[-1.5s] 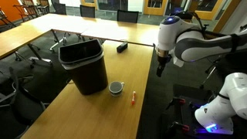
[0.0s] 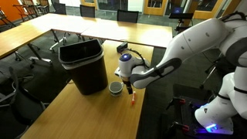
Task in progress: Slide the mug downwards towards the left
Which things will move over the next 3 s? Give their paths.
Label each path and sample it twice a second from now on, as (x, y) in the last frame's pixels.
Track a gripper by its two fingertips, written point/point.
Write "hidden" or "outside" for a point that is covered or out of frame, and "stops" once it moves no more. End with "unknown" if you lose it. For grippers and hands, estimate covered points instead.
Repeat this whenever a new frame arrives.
white patterned mug: (116, 89) (116, 89) (116, 89) (117, 90) (121, 99) (125, 110) (126, 114)
gripper: (127, 84)/(130, 93) (118, 89)/(121, 96) (117, 93)/(118, 95) (118, 94)/(119, 95) (124, 103)/(124, 104) (131, 116)/(131, 117) (131, 119)/(131, 120)

